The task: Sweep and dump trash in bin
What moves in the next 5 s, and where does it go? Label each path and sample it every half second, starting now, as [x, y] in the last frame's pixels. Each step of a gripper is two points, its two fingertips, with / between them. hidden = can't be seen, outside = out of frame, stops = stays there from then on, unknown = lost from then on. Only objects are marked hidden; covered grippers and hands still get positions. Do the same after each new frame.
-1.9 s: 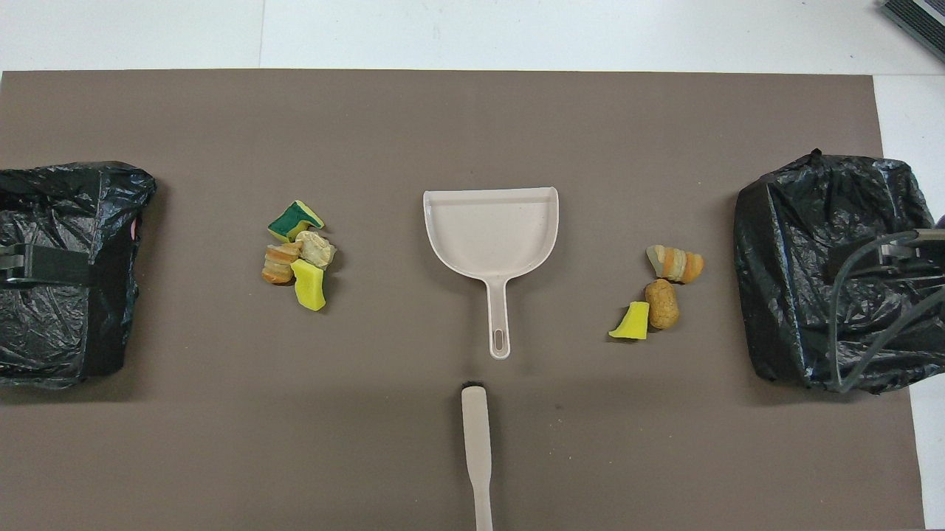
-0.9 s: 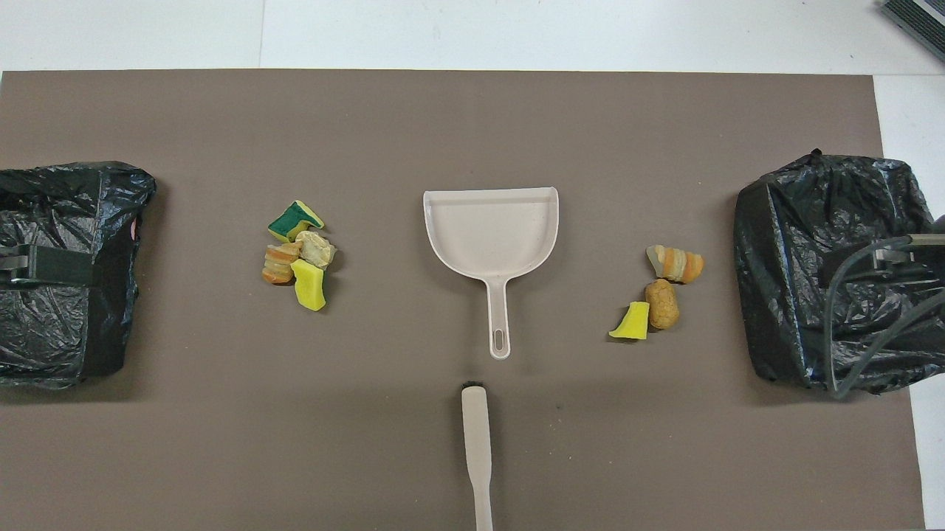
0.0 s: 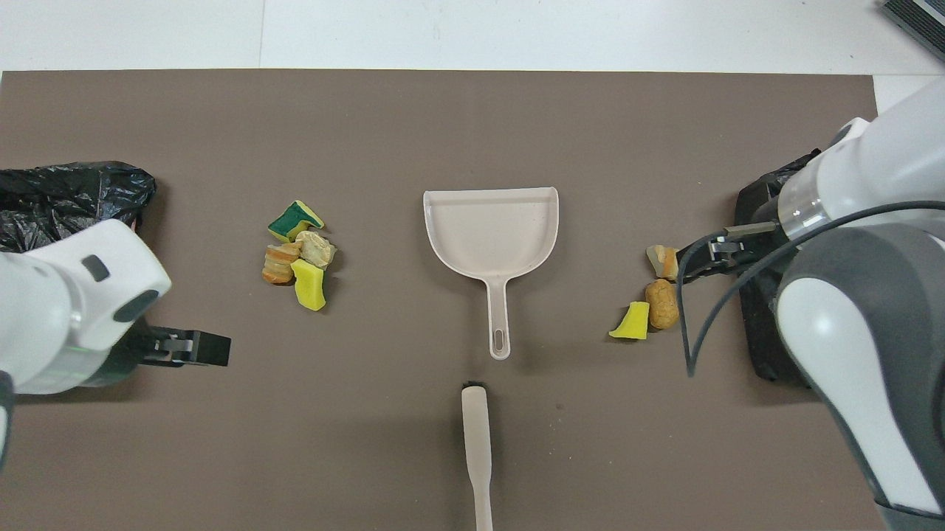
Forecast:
beige dustpan: [492, 251] [492, 251] [492, 251] [492, 251] [492, 251] [493, 255] [516, 240] [527, 232] [520, 245] [519, 267] [501, 284]
beige hand brush: [478, 472] [478, 472] [478, 472] [478, 472] [478, 472] [478, 472] [478, 474] [464, 473] [385, 444] [248, 355] [176, 285]
robot's left gripper: [213, 351]/[130, 347] [331, 419]/[254, 420] [422, 459]/[355, 459] [485, 501]/[426, 499] [500, 523]/[441, 519] [497, 521]/[440, 517] [488, 517]/[452, 514] [470, 515]/[455, 512] [397, 487]/[381, 486] [257, 397]/[238, 397] [173, 312]/[156, 313]
robot's right gripper: [760, 269]/[689, 276] [652, 254]/[586, 256] [587, 264]/[527, 267] [552, 301]/[497, 306] [530, 322]/[479, 327] [513, 327]/[495, 329] [548, 317]/[529, 321] [588, 301]/[571, 309] [607, 296]/[594, 310] [611, 295]/[604, 313] [584, 296]/[580, 314]

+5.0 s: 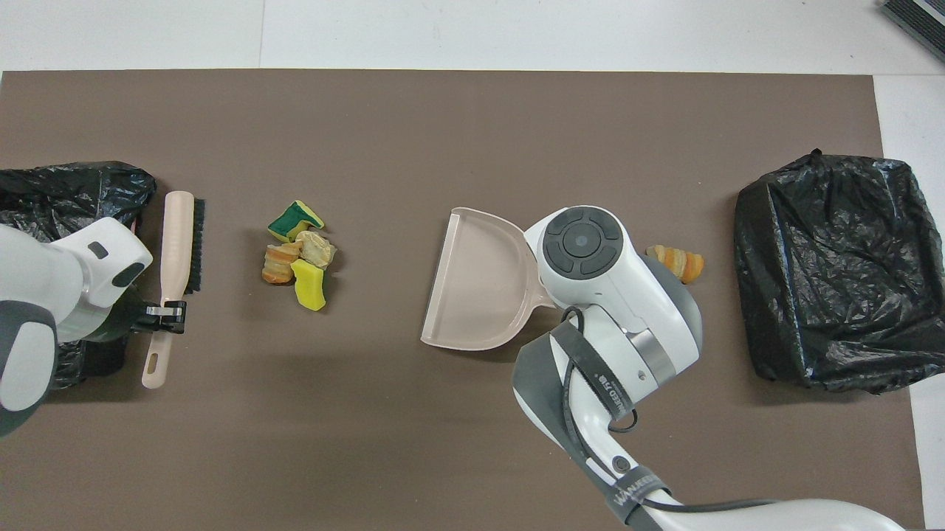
beige dustpan: [501, 283] [508, 296] [506, 302] [499, 309] [490, 311] [484, 311] [488, 313] [509, 317] [507, 317] [494, 317] [494, 312]
beige hand brush: [171, 286] [221, 270] [246, 271] [342, 301] [383, 319] [409, 333] [348, 339] [303, 389] [384, 416] [418, 405] [415, 382]
green and yellow sponge piece: [295, 221] [295, 221] [297, 221] [385, 247] [426, 267] [456, 287] [456, 289] [474, 295] [472, 295] [465, 293] [467, 284]
pale bread piece: [316, 249] [316, 249] [316, 249] [399, 270] [439, 298] [487, 309] [499, 309] [508, 310] [505, 309] [492, 306] [502, 297]
striped croissant piece: [281, 263] [281, 263] [281, 263] [371, 292] [413, 315] [438, 332] [447, 337] [472, 344] [471, 343] [473, 337] [492, 332]
yellow sponge piece: [309, 285] [309, 285] [309, 285] [382, 320] [409, 346] [416, 353] [405, 361] [422, 363] [425, 363] [445, 360] [453, 346]
robot's left gripper: [173, 317]/[156, 318] [221, 302]/[205, 302] [269, 309]/[254, 307] [343, 330]/[329, 330] [407, 364]/[392, 362] [388, 367]/[372, 367] [312, 347]/[296, 352] [319, 419]/[302, 425] [400, 447]/[384, 450] [432, 432]/[416, 432] [409, 397]/[393, 397]
robot's right gripper: [585, 296]/[581, 315] [594, 306]/[591, 324] [596, 306]/[594, 325] [586, 309]/[585, 328] [574, 310]/[573, 328] [570, 309]/[570, 327] [573, 307]/[572, 325] [600, 306]/[601, 325] [596, 304]/[597, 323] [583, 305]/[583, 323] [582, 303]/[582, 322]

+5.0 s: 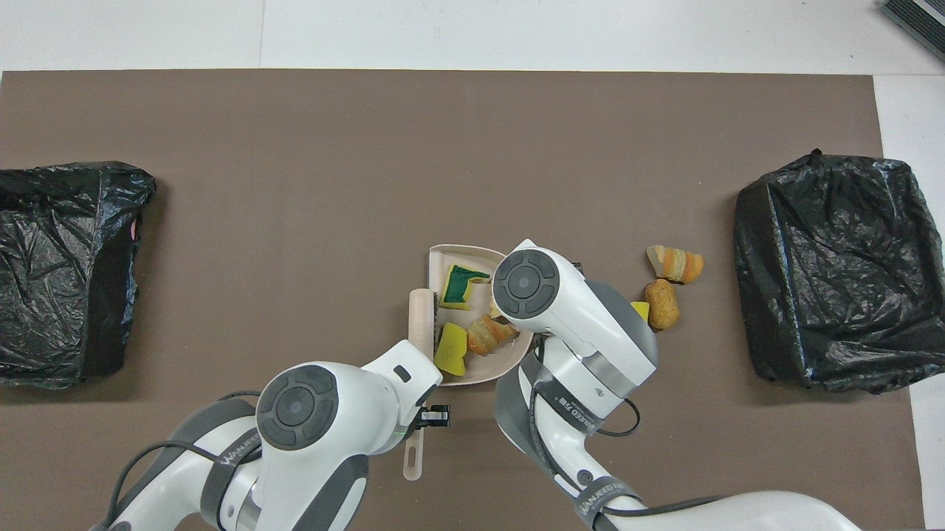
beige dustpan: [492, 314] [515, 293] [546, 274] [608, 258] [752, 234] [876, 259] [921, 285] [937, 284] [944, 272] [892, 259] [849, 243]
beige hand brush: [418, 382] [388, 377] [380, 381] [427, 406] [455, 419] [461, 422] stops
green and yellow sponge piece: [465, 286] [486, 263] [514, 243] [571, 226] [717, 199] [849, 223] [888, 255] [859, 311] [827, 357] stops
pale bread piece: [499, 299] [526, 276] [560, 255] [620, 237] [764, 219] [900, 248] [934, 267] [896, 276] [863, 279] hidden [859, 282]
striped croissant piece: [490, 333] [513, 315] [543, 299] [605, 286] [741, 266] [867, 291] [911, 316] [874, 325] [836, 329] stops
yellow sponge piece: [452, 348] [469, 325] [496, 306] [555, 294] [689, 268] [812, 289] [860, 328] [841, 312] [818, 291] hidden [818, 291]
robot's left gripper: [414, 401]/[399, 401] [368, 385]/[351, 386] [390, 416]/[373, 418] [453, 451]/[437, 452] [465, 450]/[450, 452] [470, 448]/[445, 451] [480, 440]/[425, 449] [425, 367]/[370, 385] [314, 340]/[254, 354] [205, 332]/[137, 335] [136, 301]/[58, 305]
robot's right gripper: [582, 304]/[582, 322] [597, 288]/[597, 307] [650, 261]/[651, 282] [746, 238]/[749, 260] [884, 245]/[883, 268] outside outside outside outside outside outside

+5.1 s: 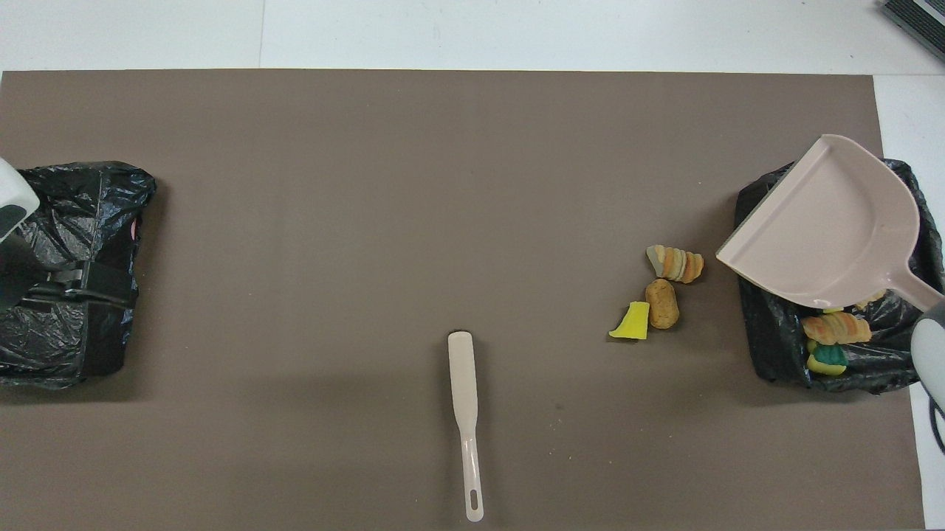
beige dustpan: [842, 239] [761, 232] [664, 228] [564, 219] [493, 202] [465, 203] stops
robot's left gripper: [127, 297]/[47, 301] [122, 291]/[41, 292] [109, 282]/[24, 283] [103, 279]/[17, 281] [100, 281]/[13, 282] [100, 281]/[13, 282] [100, 281]/[13, 282] [100, 281]/[13, 282] [104, 282]/[16, 283] [184, 237]/[103, 231] [349, 216]/[282, 212]
robot's right gripper: outside [843, 319]/[822, 328] [698, 326]/[677, 329] [576, 314]/[556, 313] [496, 288]/[477, 285] [464, 280]/[445, 278] [480, 271]/[426, 263] [487, 310]/[430, 307] [519, 374]/[458, 375] [510, 437]/[450, 440] [495, 458]/[447, 463]

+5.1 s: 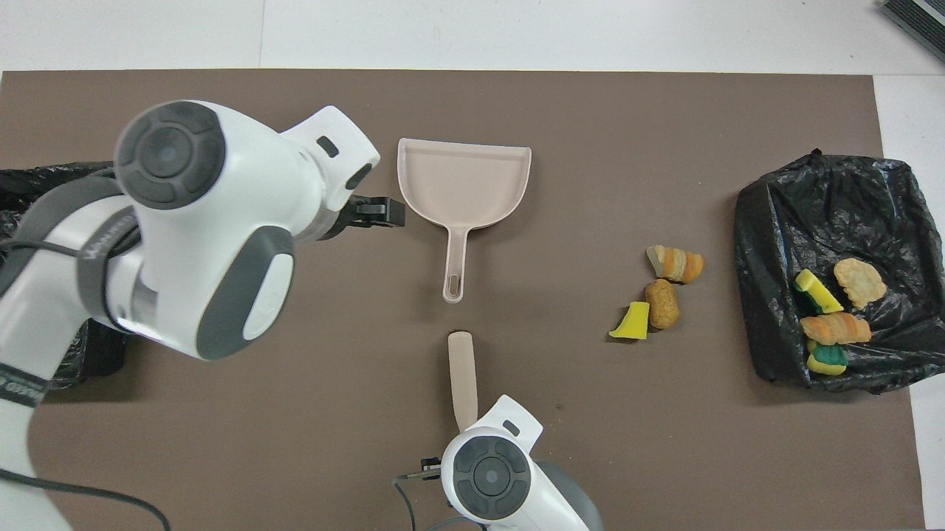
beige dustpan: [462, 204] [462, 204] [462, 204] [462, 204] [462, 204] [459, 208] [456, 211] [455, 212] [456, 214] [439, 208] [417, 205]
beige hand brush: [467, 423] [467, 423] [475, 425] [544, 403] [614, 367] [722, 330] [716, 330] [688, 336] [657, 349] [671, 344] [675, 355]
striped croissant piece: [675, 264] [675, 264] [675, 264] [675, 264] [675, 264] [675, 264] [675, 263] [655, 268] [616, 284] stops
brown nugget: [661, 304] [661, 304] [661, 304] [661, 304] [661, 304] [661, 304] [661, 304] [653, 308] [620, 325] stops
yellow sponge wedge: [632, 322] [632, 322] [632, 322] [632, 322] [632, 322] [632, 322] [632, 322] [626, 327] [603, 347] stops
robot's left gripper: [380, 216]/[314, 213] [468, 234]/[410, 232] [485, 269]/[431, 264] [480, 280]/[431, 274] [454, 278]/[440, 276] [444, 275]/[439, 275] [444, 295]/[420, 292] [453, 275]/[400, 269] [441, 277]/[417, 274] [419, 270]/[401, 265] [333, 271]/[316, 260]
robot's right gripper: [493, 460]/[449, 464] [479, 462]/[460, 464] [508, 461]/[492, 461] [586, 427]/[569, 425] [680, 379]/[662, 378] [739, 360]/[722, 360] [730, 364]/[714, 364] [704, 369]/[689, 369] [675, 383]/[661, 386] [692, 378]/[676, 381] [698, 411]/[683, 413]

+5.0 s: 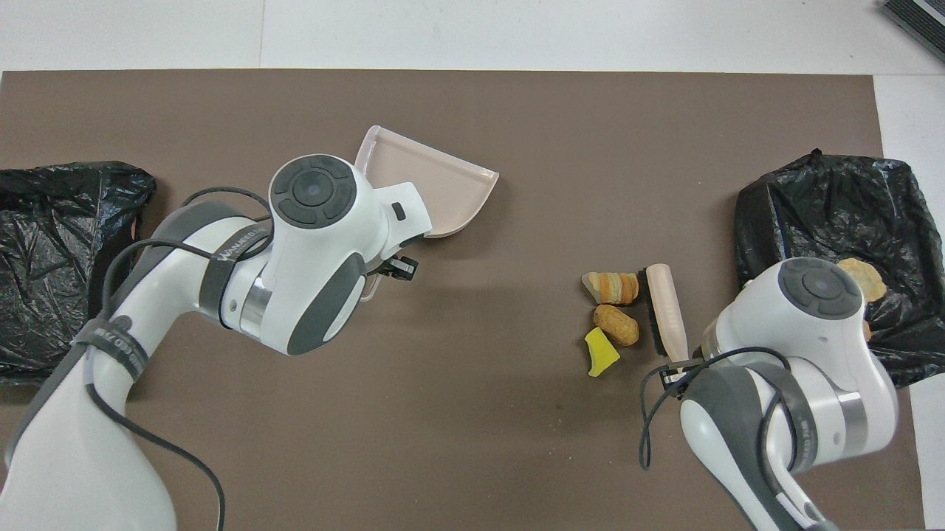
beige dustpan: [416, 205] [383, 206] [366, 305] [378, 321] [390, 317] [390, 317] [394, 309] stops
beige hand brush: [675, 355] [679, 377] [622, 378] [598, 371] [503, 366] [465, 369] [530, 362] [582, 329] [558, 317] [495, 334] [481, 345]
striped croissant piece: [610, 288] [610, 288] [597, 280] [581, 270] [549, 256] [548, 255] [548, 255] [548, 255] [513, 266] [442, 291] [418, 305]
brown nugget: [616, 324] [616, 324] [590, 317] [570, 309] [479, 302] [440, 300] [410, 291] [406, 286] [406, 286] [398, 287] [385, 289]
yellow sponge wedge: [601, 351] [601, 351] [586, 351] [568, 350] [475, 345] [418, 342] [402, 338] stops
robot's left gripper: [326, 272]/[310, 260] [229, 308]/[223, 287] [262, 331]/[260, 311] [296, 342]/[294, 322] [303, 345]/[299, 326] [305, 345]/[300, 327] [313, 351]/[304, 333] stops
robot's right gripper: [698, 412]/[683, 414] [672, 421]/[656, 420] [626, 418]/[611, 416] [588, 405]/[573, 403] [512, 404]/[497, 404] [445, 419]/[430, 419] [531, 405]/[515, 405] [617, 351]/[601, 352] [592, 339]/[578, 345] [510, 367]/[498, 376] [534, 372]/[522, 382]

